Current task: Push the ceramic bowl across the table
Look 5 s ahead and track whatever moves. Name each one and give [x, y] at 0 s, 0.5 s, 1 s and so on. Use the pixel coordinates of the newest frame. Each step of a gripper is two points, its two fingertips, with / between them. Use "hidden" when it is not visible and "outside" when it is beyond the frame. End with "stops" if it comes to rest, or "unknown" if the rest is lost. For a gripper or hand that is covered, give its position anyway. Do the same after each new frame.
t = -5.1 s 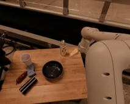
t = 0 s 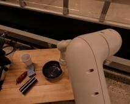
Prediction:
robot's right gripper: [62, 70]/[63, 70] [58, 73]/[59, 72] [63, 69]/[63, 69] [66, 69]/[67, 69] [65, 70]/[66, 70] [62, 72]/[62, 72] [62, 70]/[63, 70] [66, 69]/[66, 69] [68, 70]/[68, 70] [66, 73]/[67, 72] [63, 73]/[64, 73]

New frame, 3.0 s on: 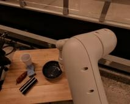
black ceramic bowl: [53, 70] [52, 70] [52, 70] [52, 70] [51, 70] [50, 70] [49, 69] [48, 69] [46, 69] [45, 68] [44, 68]
robot's right gripper: [62, 70]/[63, 70] [66, 69]/[66, 69] [68, 70]/[68, 70] [66, 73]/[67, 72] [63, 73]/[64, 73] [60, 74]/[60, 74] [57, 75]/[58, 75] [55, 76]/[56, 76] [53, 77]/[54, 77] [51, 78]/[52, 78] [49, 80]/[50, 80]

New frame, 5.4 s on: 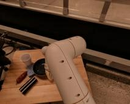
robot's right gripper: [49, 80]/[50, 80] [53, 74]/[53, 74] [59, 69]/[59, 68] [55, 68]/[56, 67] [53, 68]/[54, 68] [52, 69]/[53, 69] [50, 70]/[51, 70] [48, 73]/[48, 72] [47, 74]/[48, 74] [48, 73]/[49, 73] [46, 73]/[47, 72]

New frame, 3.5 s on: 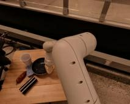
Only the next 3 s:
robot's right gripper: [48, 73]/[48, 72] [47, 74]/[48, 74] [48, 73]/[49, 73] [46, 73]/[47, 72] [47, 74]/[47, 73] [45, 74]/[45, 74] [46, 75]/[47, 75]

